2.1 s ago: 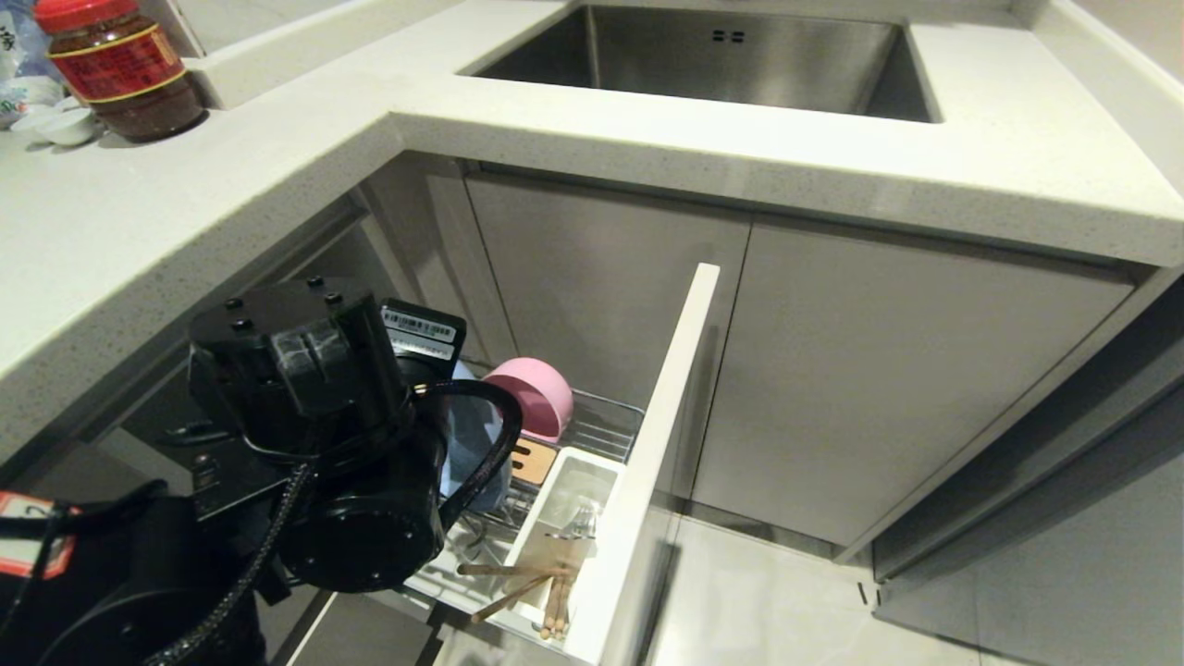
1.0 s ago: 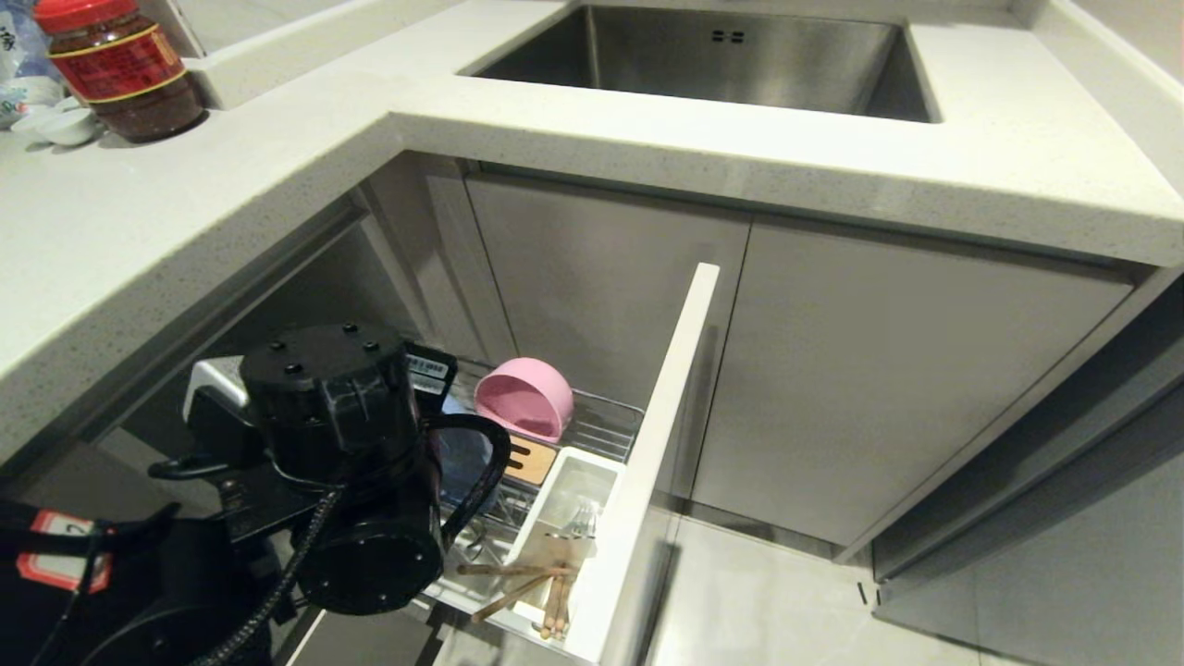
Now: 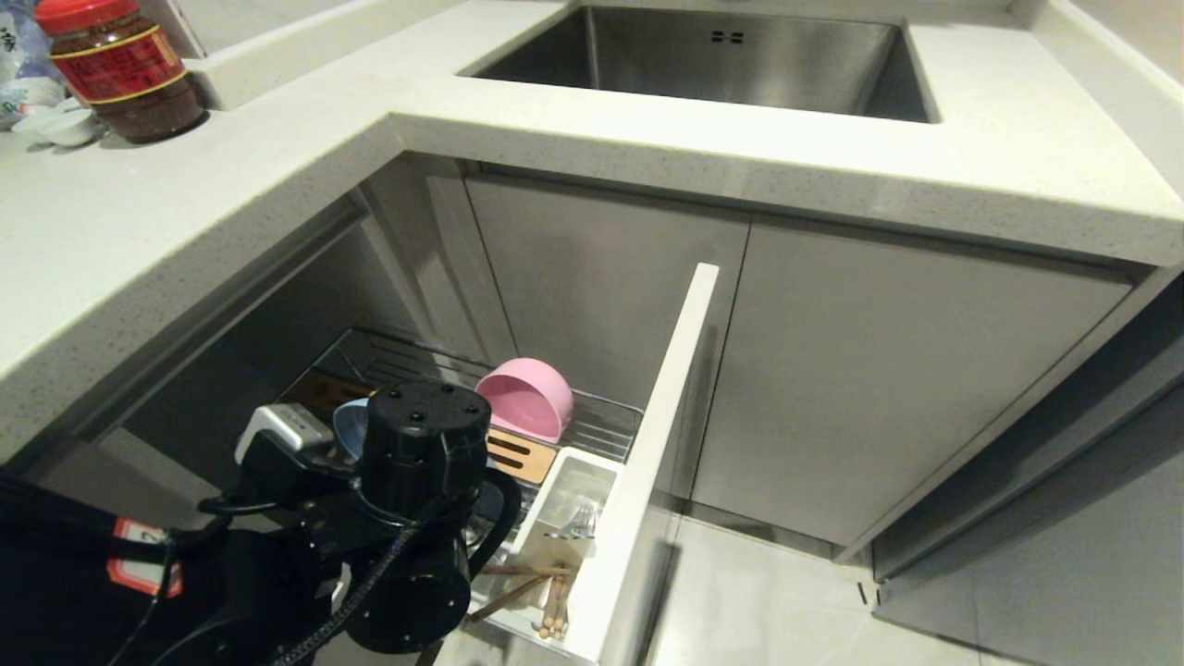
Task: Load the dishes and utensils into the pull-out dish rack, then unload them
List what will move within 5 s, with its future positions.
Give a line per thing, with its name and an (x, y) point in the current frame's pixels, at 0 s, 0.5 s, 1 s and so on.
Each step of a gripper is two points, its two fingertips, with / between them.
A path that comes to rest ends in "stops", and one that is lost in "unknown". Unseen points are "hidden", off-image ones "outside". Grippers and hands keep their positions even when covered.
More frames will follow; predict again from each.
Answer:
robot's left gripper: (414, 429)/(422, 416) (383, 451)/(424, 387) (329, 399)/(369, 338) (218, 195)/(219, 192) outside outside outside outside outside stops

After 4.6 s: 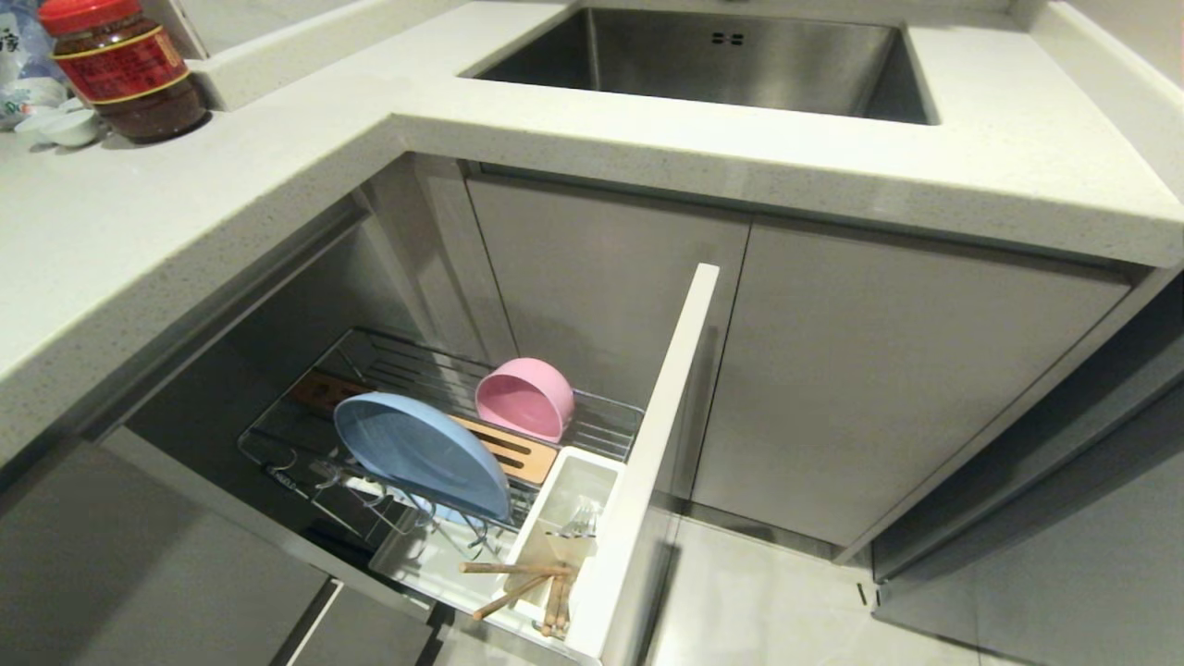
robot's left gripper: outside outside outside outside outside outside (230, 226)/(231, 224) (348, 350)/(386, 331) (355, 423)/(447, 379) (368, 452)/(471, 404) (386, 448)/(481, 400)

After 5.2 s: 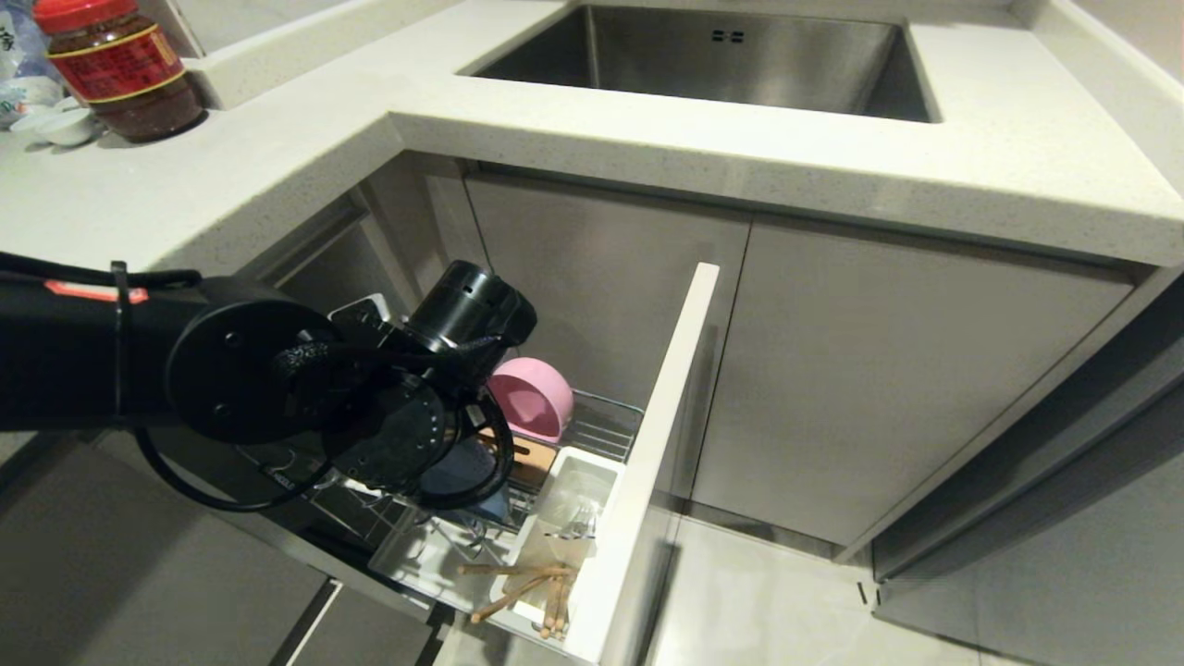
blue plate: (422, 457) (411, 443) (382, 413) (343, 341) (249, 215) (89, 78) hidden hidden hidden hidden hidden
robot's left gripper: (401, 442)/(468, 409) (428, 420)/(441, 413) (429, 394)/(439, 389) (391, 338)/(402, 331) (252, 128)/(260, 115) outside outside outside outside outside outside

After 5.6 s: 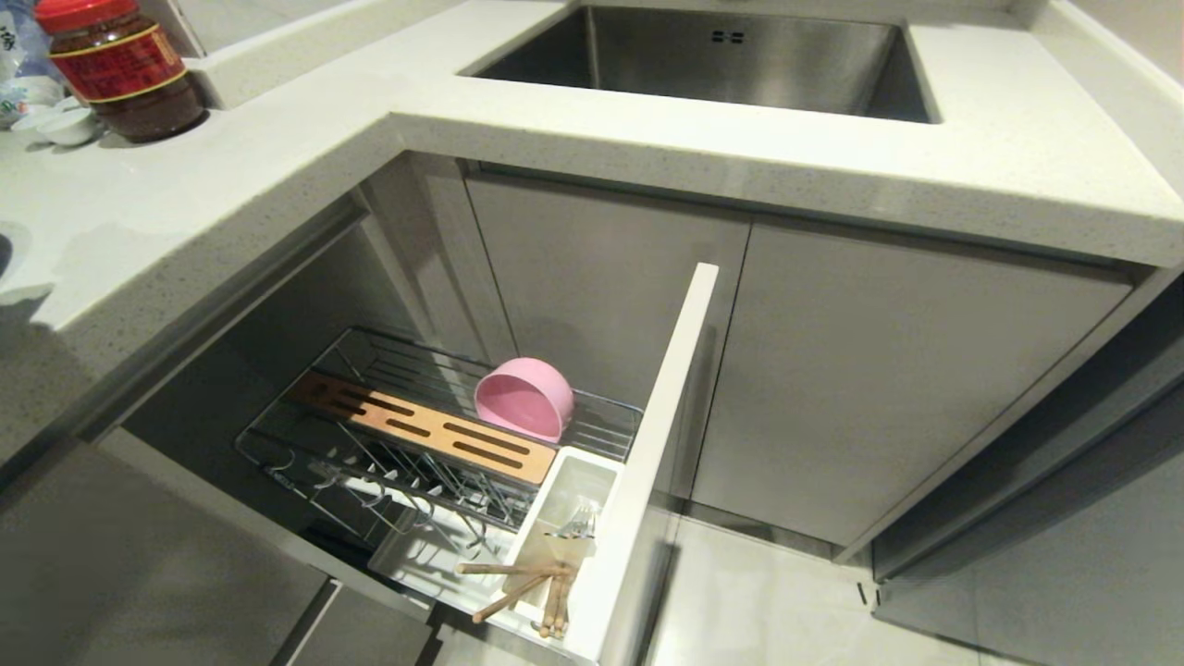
robot's left gripper: outside outside outside outside (253, 122)/(254, 120) (413, 264)/(414, 263) (483, 335)/(487, 333) (490, 385)/(540, 355) (513, 401)/(576, 362) (525, 389)/(588, 350) (553, 377)/(564, 370)

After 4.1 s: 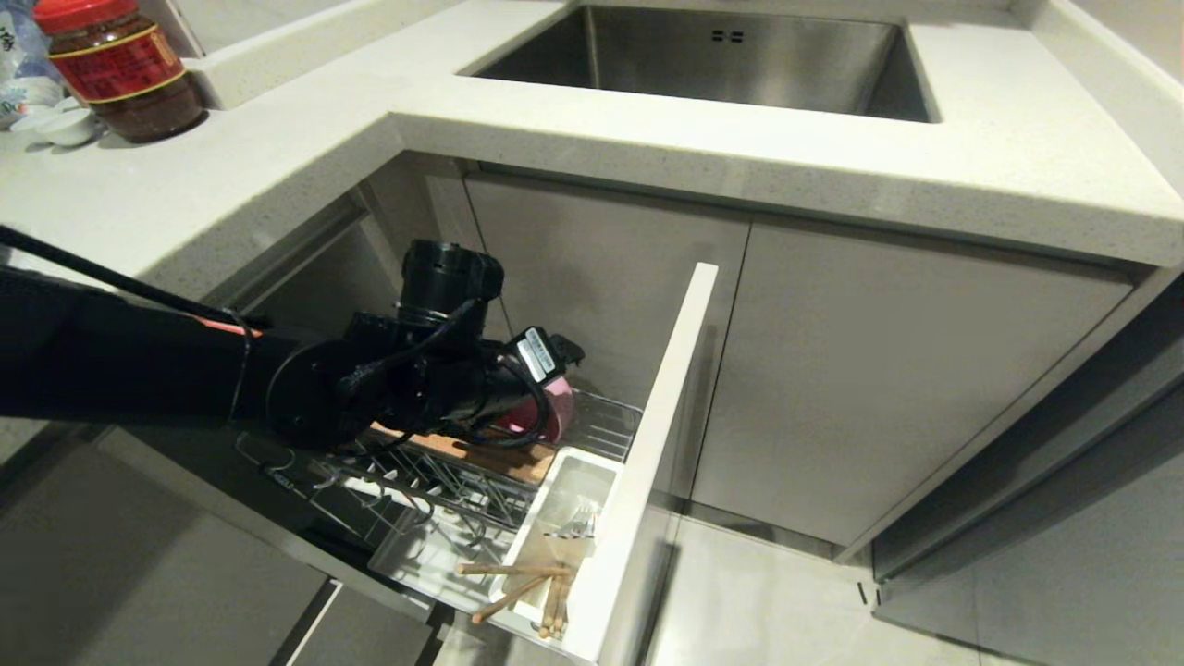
pink bowl: (524, 401) (520, 398) (516, 394) (513, 387) (487, 339) hidden hidden hidden hidden hidden hidden
robot's left gripper: (516, 400)/(580, 361) (531, 385)/(581, 354) (558, 375)/(560, 374) (558, 371)/(561, 370) (531, 301)/(533, 299) (350, 100)/(352, 96) outside outside outside outside outside

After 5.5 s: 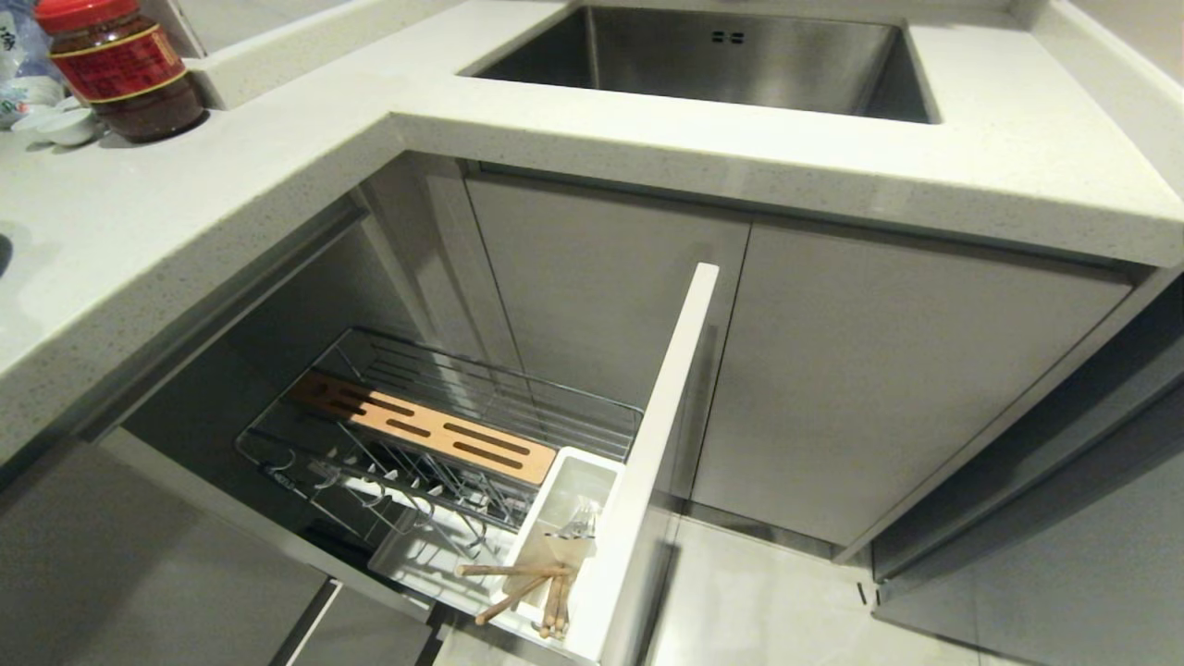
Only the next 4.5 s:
robot's left gripper: outside outside outside outside outside (105, 89)/(105, 87) (364, 275)/(365, 273) (468, 386)/(470, 385) (515, 455)/(516, 454) (539, 502)/(540, 501)

